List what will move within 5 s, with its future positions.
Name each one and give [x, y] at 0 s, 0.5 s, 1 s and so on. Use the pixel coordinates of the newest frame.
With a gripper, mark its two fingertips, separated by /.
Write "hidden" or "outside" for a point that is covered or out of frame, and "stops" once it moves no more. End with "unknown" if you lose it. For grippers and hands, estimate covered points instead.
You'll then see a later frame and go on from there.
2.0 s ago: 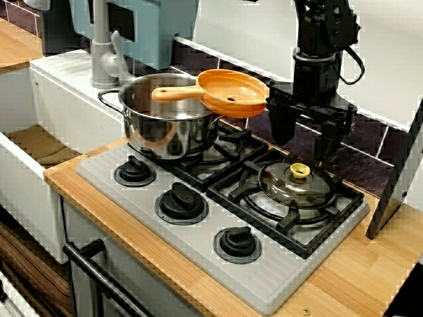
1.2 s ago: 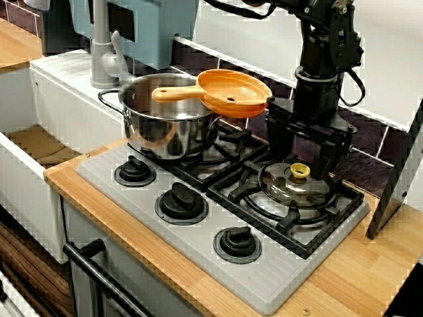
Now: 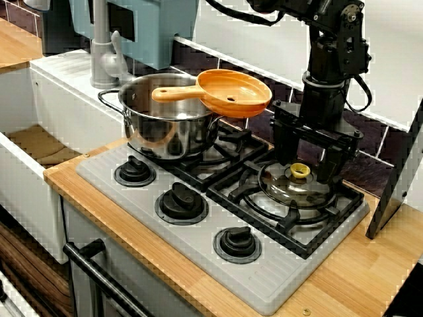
glass lid with yellow knob: [297, 184] [297, 184] [300, 186] [304, 190] [301, 174] [300, 134] [292, 110] [265, 76] [246, 58] [236, 55] [233, 56]
black robot gripper: [285, 162]/[325, 181] [286, 163]/[326, 182] [289, 174]/[322, 190] [294, 179]/[314, 189] [289, 162]/[310, 170] [286, 122]/[308, 127] [277, 98]/[298, 104] [250, 63]/[272, 69] [230, 47]/[251, 53] [221, 44]/[241, 50] [219, 45]/[238, 52]

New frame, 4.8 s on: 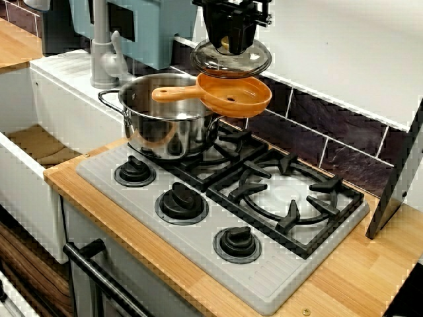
glass lid with yellow knob: [231, 58] [236, 54] [236, 60] [230, 79] [231, 77] [232, 74] [233, 72] [234, 76] [234, 78] [234, 84] [237, 86]
black robot gripper: [217, 47]/[236, 54] [222, 43]/[241, 49] [223, 50]/[241, 56] [218, 68]/[236, 74] [218, 66]/[237, 72] [219, 63]/[238, 70] [220, 61]/[239, 68] [222, 65]/[240, 72] [222, 67]/[240, 74] [217, 64]/[245, 75] [214, 61]/[248, 75]

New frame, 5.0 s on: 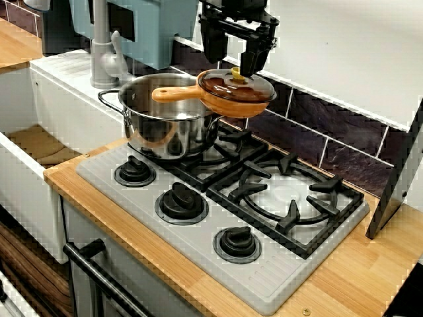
black robot gripper: [214, 61]/[248, 75] [202, 59]/[234, 72] [190, 56]/[220, 69] [178, 54]/[206, 65] [170, 69]/[195, 83] [167, 80]/[192, 97] [167, 85]/[192, 103] [167, 91]/[192, 110] [166, 98]/[189, 118] [168, 105]/[186, 122] [168, 102]/[184, 118]

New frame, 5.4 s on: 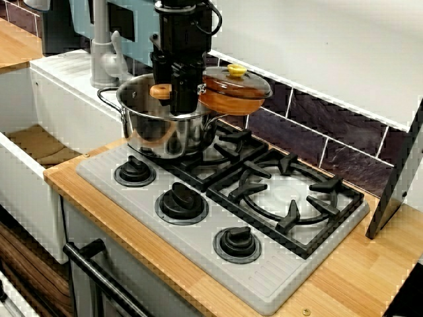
glass lid with yellow knob: [234, 83] [238, 81] [243, 79] [258, 93] [272, 106] [287, 119] [290, 132] [292, 145] [293, 158] [292, 160] [288, 165]
orange frying pan: [219, 91] [222, 89] [228, 88] [242, 101] [257, 115] [271, 129] [275, 141] [277, 153] [278, 164] [277, 167] [273, 170]
black robot gripper: [167, 98]/[183, 113] [169, 97]/[186, 111] [174, 96]/[190, 112] [187, 111]/[204, 127] [201, 125]/[218, 142] [215, 140]/[232, 157] [221, 151]/[238, 169] [225, 162]/[242, 180] [229, 172]/[245, 191] [227, 175]/[244, 194] [222, 176]/[244, 197]

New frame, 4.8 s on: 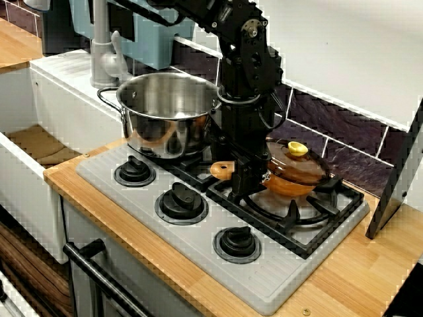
glass lid with yellow knob: [291, 162] [285, 169] [285, 169] [285, 169] [285, 169] [285, 169] [285, 169] [285, 169] [285, 169] [285, 169] [279, 169]
orange frying pan: [276, 168] [269, 172] [269, 172] [269, 172] [269, 172] [269, 172] [269, 172] [269, 172] [269, 172] [270, 172] [264, 172]
black robot gripper: [226, 177]/[243, 195] [217, 174]/[244, 199] [219, 162]/[247, 186] [230, 140]/[260, 161] [249, 128]/[280, 146] [259, 131]/[290, 149] [266, 131]/[297, 148] [272, 139]/[302, 158] [271, 148]/[302, 167] [275, 154]/[295, 165] [270, 155]/[287, 165]

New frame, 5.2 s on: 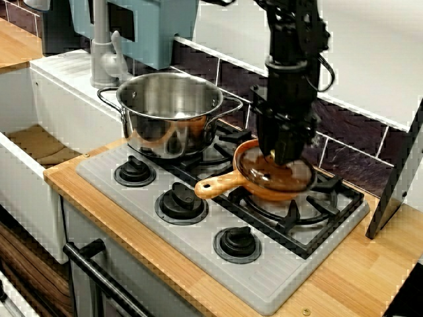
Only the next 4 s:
glass lid with yellow knob: [276, 170] [268, 140] [262, 110] [254, 91] [247, 85] [239, 86] [231, 87] [224, 90] [225, 97]
black robot gripper: [267, 155]/[284, 164] [257, 126]/[274, 134] [248, 96]/[265, 102] [240, 78]/[257, 84] [235, 71]/[252, 77] [227, 73]/[244, 79] [219, 74]/[235, 81] [212, 76]/[229, 83] [214, 84]/[230, 91]

